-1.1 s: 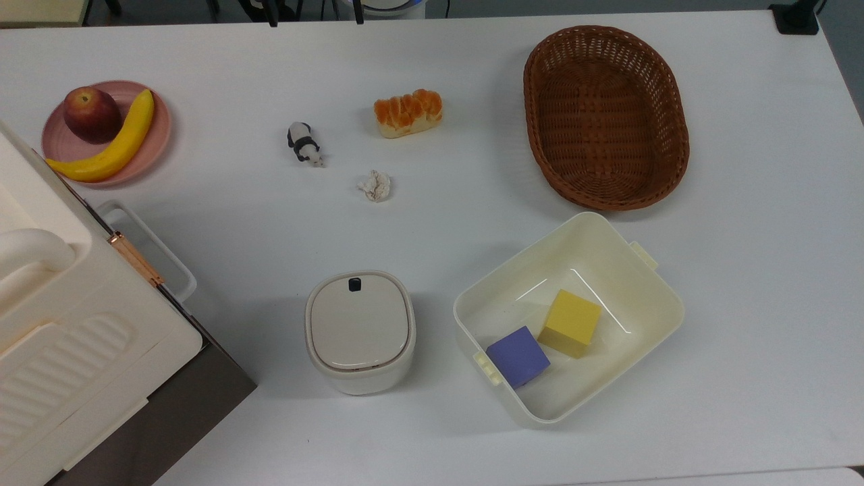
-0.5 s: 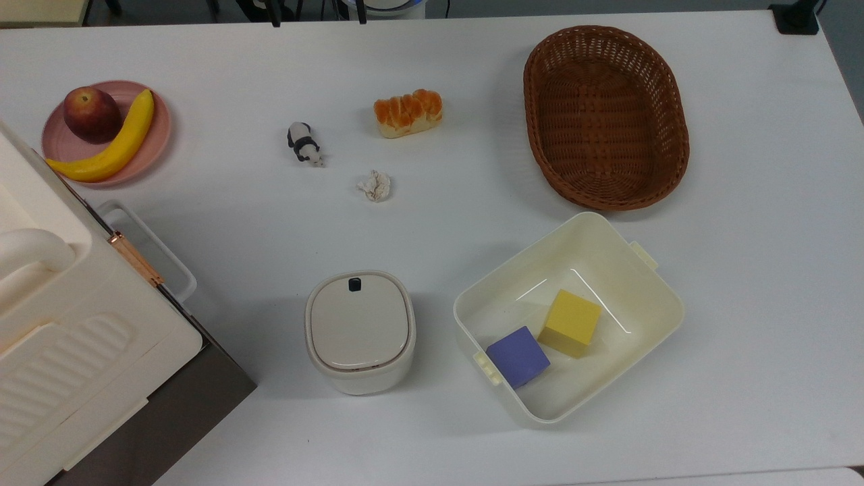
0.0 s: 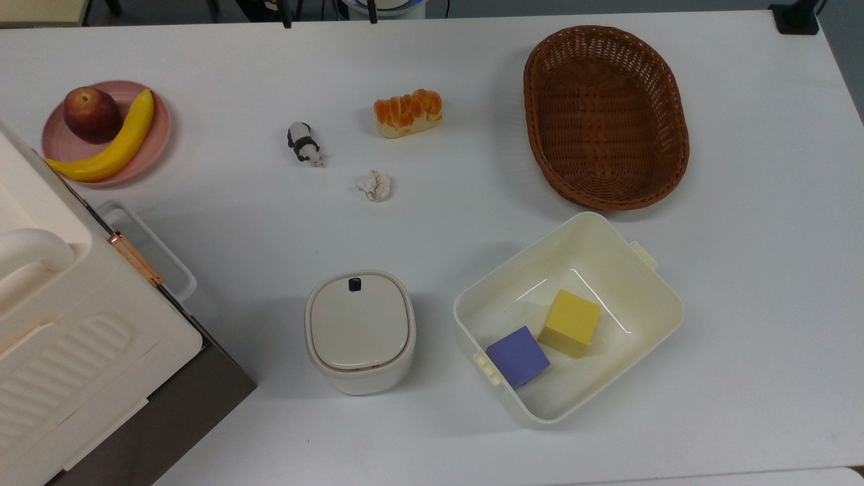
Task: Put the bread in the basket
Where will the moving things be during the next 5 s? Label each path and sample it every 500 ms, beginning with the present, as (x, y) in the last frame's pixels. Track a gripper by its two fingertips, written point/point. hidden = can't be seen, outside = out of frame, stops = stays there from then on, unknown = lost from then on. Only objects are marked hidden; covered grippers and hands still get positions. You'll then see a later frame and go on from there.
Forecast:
golden bread roll: (408, 113) (408, 113) (408, 113) (408, 113) (408, 113) (408, 115) (409, 119) (418, 127) (481, 93) (551, 73) (597, 85)
gripper: (294, 19)/(371, 15) (329, 50)/(384, 14) (363, 79)/(358, 21) (410, 112)/(394, 62) (415, 127)/(402, 80) (410, 142)/(395, 95) (409, 139)/(400, 113) (410, 138)/(409, 131) (470, 103)/(473, 96) (540, 78)/(546, 71) (590, 97)/(598, 92)

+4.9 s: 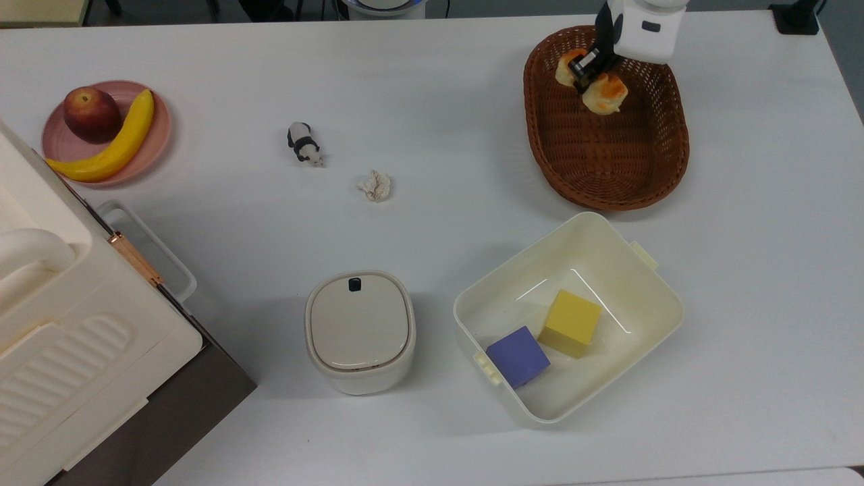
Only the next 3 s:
golden bread roll: (591, 82) (613, 98) (567, 134) stops
gripper: (580, 91)/(587, 86) (595, 101)/(620, 88) (576, 104)/(621, 84) (491, 89)/(552, 84) (372, 35)/(444, 35) (301, 11)/(376, 2) (304, 15)/(378, 6)

